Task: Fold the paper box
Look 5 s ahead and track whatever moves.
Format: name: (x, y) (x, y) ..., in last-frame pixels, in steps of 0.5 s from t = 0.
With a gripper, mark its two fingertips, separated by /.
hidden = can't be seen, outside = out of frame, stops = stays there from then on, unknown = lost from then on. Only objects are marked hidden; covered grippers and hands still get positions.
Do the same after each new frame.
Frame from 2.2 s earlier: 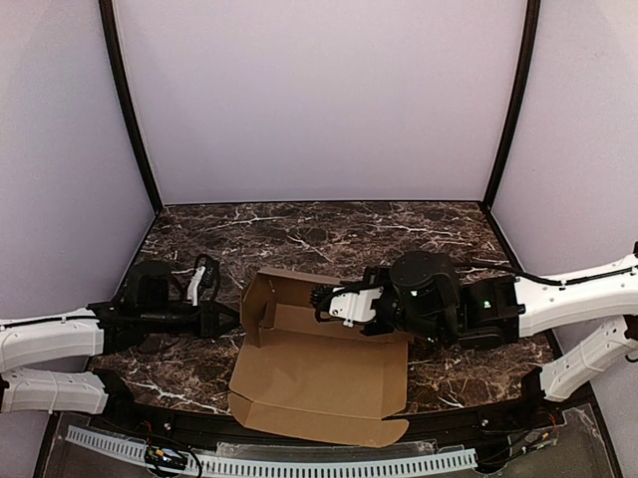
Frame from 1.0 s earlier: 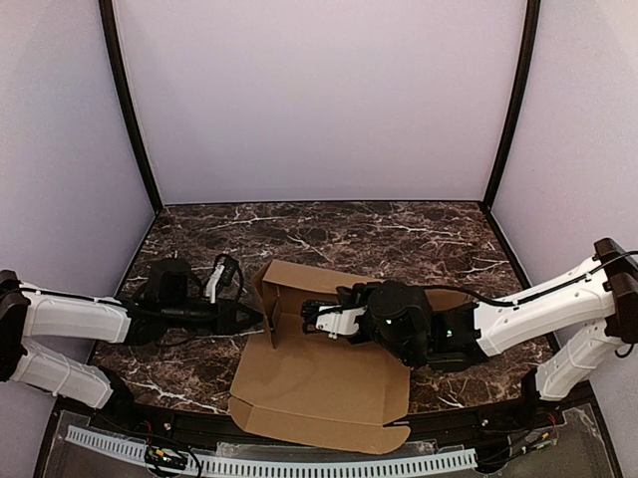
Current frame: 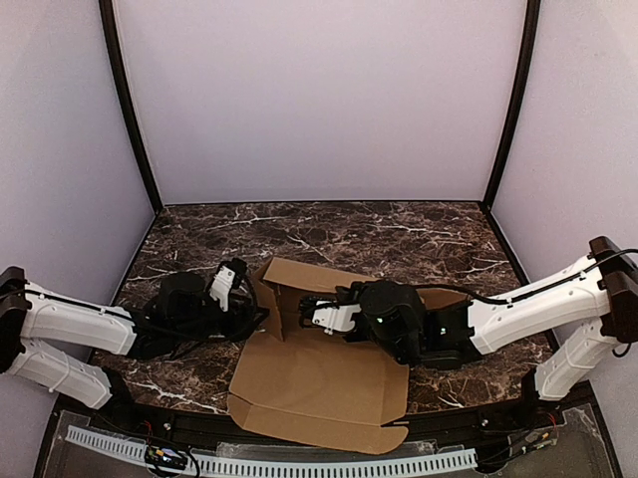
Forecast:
brown cardboard box: (329, 353) (328, 352) (327, 352) (327, 352) (328, 351) (330, 350) (331, 348) (345, 339) (352, 336) (342, 338) (328, 345)
robot's left gripper: (250, 300)/(267, 310) (262, 301)/(277, 314) (268, 297)/(282, 309) (269, 296)/(283, 308) (272, 295)/(282, 304) (278, 286)/(290, 296) (285, 283)/(287, 285) (290, 272)/(296, 276) (300, 271)/(300, 271) (284, 269)/(284, 269) (267, 284)/(267, 285)
robot's right gripper: (338, 294)/(338, 293) (338, 297)/(338, 297) (339, 294)/(339, 293) (339, 294)/(339, 293) (340, 295)/(340, 294) (341, 295)/(341, 294) (339, 295)/(340, 293) (321, 321)/(332, 292) (315, 311)/(334, 273) (333, 271)/(359, 236) (317, 249)/(334, 235)

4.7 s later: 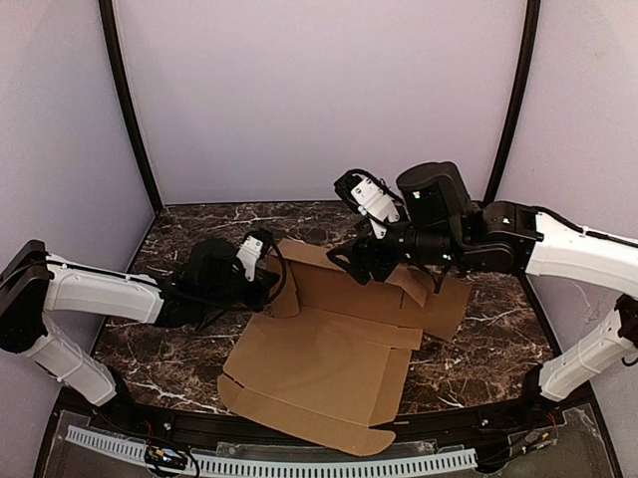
brown cardboard box: (332, 341) (324, 348) (322, 356) (323, 361) (323, 363) (324, 363) (324, 363) (325, 363) (326, 364) (321, 368) (319, 368)
robot's left gripper: (276, 277)/(277, 277) (262, 292)/(262, 292) (263, 295)/(263, 295) (264, 296)/(273, 302) (270, 303)/(284, 314) (275, 299)/(290, 309) (258, 309)/(273, 322) (259, 305)/(286, 330) (273, 300)/(297, 322) (282, 304)/(283, 305) (280, 298)/(292, 310)
robot's right gripper: (329, 256)/(355, 229) (302, 244)/(310, 238) (278, 256)/(279, 256) (273, 274)/(273, 274) (272, 274)/(272, 274) (273, 274)/(273, 274) (271, 276)/(271, 276) (274, 277)/(274, 277) stops

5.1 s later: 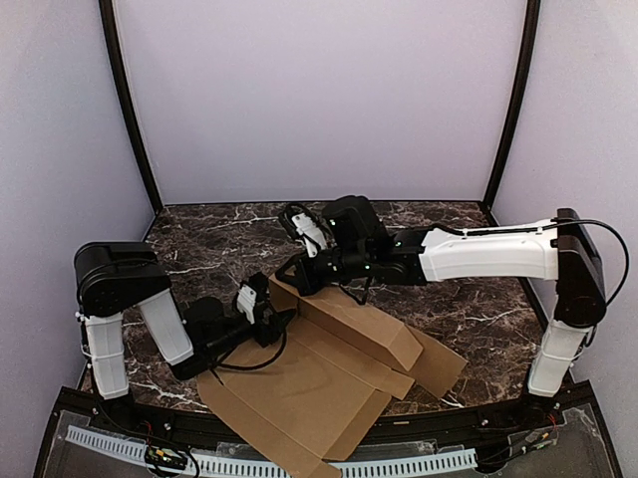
robot's left gripper: (278, 296)/(295, 311) (276, 304)/(295, 322) (295, 307)/(296, 309) (292, 309)/(292, 310) (284, 302)/(298, 314) (291, 305)/(291, 306) (288, 306)/(288, 306) (284, 307)/(286, 308) (276, 294)/(290, 305) (289, 278)/(290, 278) (287, 276)/(293, 280)
robot's right gripper: (277, 277)/(277, 277) (279, 277)/(279, 277) (283, 283)/(283, 283) (285, 284)/(285, 284) (286, 284)/(286, 284) (289, 283)/(289, 283) (293, 271)/(296, 270) (290, 263)/(290, 263) stops

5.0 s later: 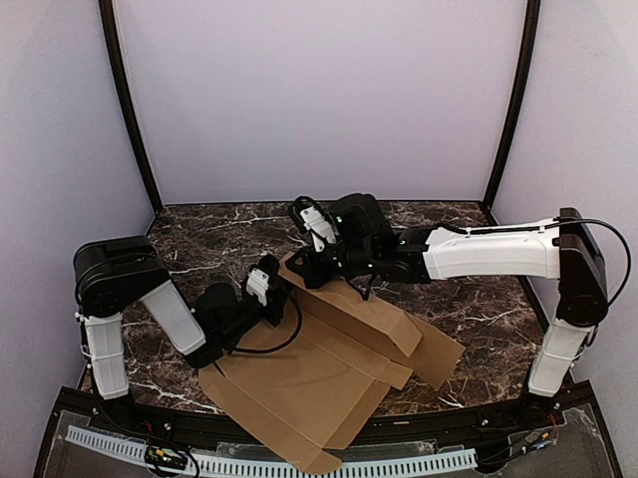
brown cardboard box: (316, 358) (315, 357) (311, 349) (302, 336) (297, 330) (298, 332) (298, 330) (305, 327) (307, 319) (305, 303) (309, 289)
robot's left gripper: (286, 276)/(293, 281) (281, 292)/(284, 294) (276, 289)/(276, 289) (246, 283)/(247, 283) (239, 286)/(240, 286) (241, 289)/(241, 289) (241, 290)/(241, 290) (251, 289)/(251, 289) (252, 284)/(252, 284) (237, 267)/(237, 267) (239, 264)/(239, 264)
robot's right gripper: (288, 267)/(288, 267) (287, 268)/(287, 268) (295, 267)/(304, 262) (353, 244)/(364, 238) (386, 267)/(386, 267) (368, 271)/(369, 270) (347, 259)/(347, 259) (340, 245)/(340, 245) (339, 236)/(340, 236) (390, 263)/(390, 263) (409, 288)/(409, 288)

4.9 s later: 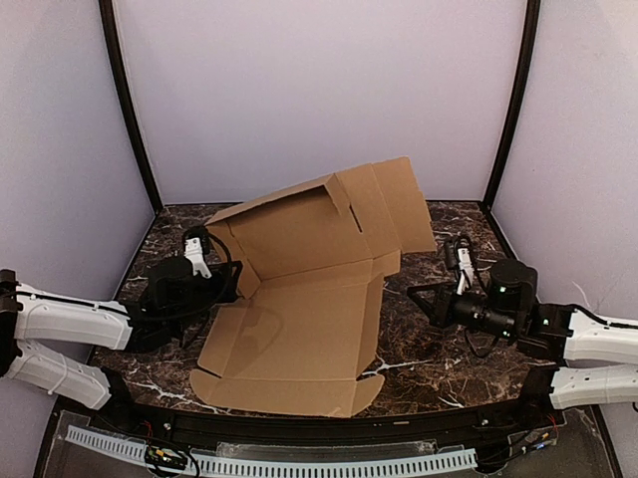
brown cardboard box: (309, 290) (308, 283) (307, 279) (304, 279) (301, 283) (298, 286) (296, 288) (294, 289) (288, 287) (290, 288) (296, 283)
robot's left gripper: (239, 264)/(239, 263) (239, 263)/(239, 263) (242, 264)/(242, 264) (243, 263)/(244, 263) (244, 259)/(244, 259) (244, 257)/(244, 257) (242, 252)/(242, 252) (226, 248)/(226, 248) (216, 249)/(216, 249) (213, 249)/(214, 249) (222, 253)/(222, 253)
robot's right gripper: (409, 290)/(410, 290) (405, 267)/(405, 267) (387, 259)/(387, 259) (372, 245)/(372, 245) (359, 244)/(359, 244) (359, 253)/(359, 253) (382, 263)/(382, 263) (397, 283)/(397, 283) (348, 312)/(349, 312) (360, 324)/(360, 324) (380, 337)/(380, 337)

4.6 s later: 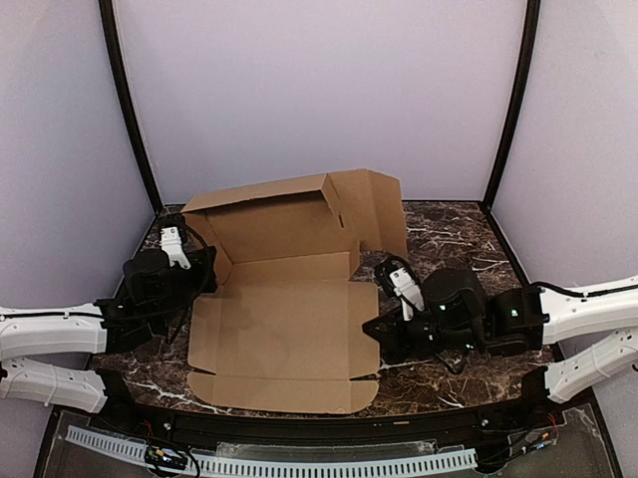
brown cardboard box: (290, 288) (297, 282) (305, 277) (288, 283) (272, 310) (266, 320) (260, 325) (253, 322) (252, 319) (250, 317) (249, 314)
robot's left gripper: (214, 249)/(214, 249) (223, 252)/(223, 252) (223, 250)/(223, 250) (204, 236)/(204, 236) (200, 239)/(200, 239) (212, 249)/(212, 249) (220, 254)/(220, 254) (217, 252)/(217, 252) (215, 248)/(215, 248) (209, 254)/(210, 254) (200, 252)/(201, 252)
robot's right gripper: (364, 327)/(365, 327) (382, 336)/(382, 336) (382, 329)/(382, 329) (405, 303)/(411, 292) (446, 284)/(447, 246) (412, 314)/(403, 269) (373, 327)/(366, 286) (341, 313)/(350, 281) (332, 294)/(347, 266) (307, 309)/(327, 282) (312, 299)/(337, 274)

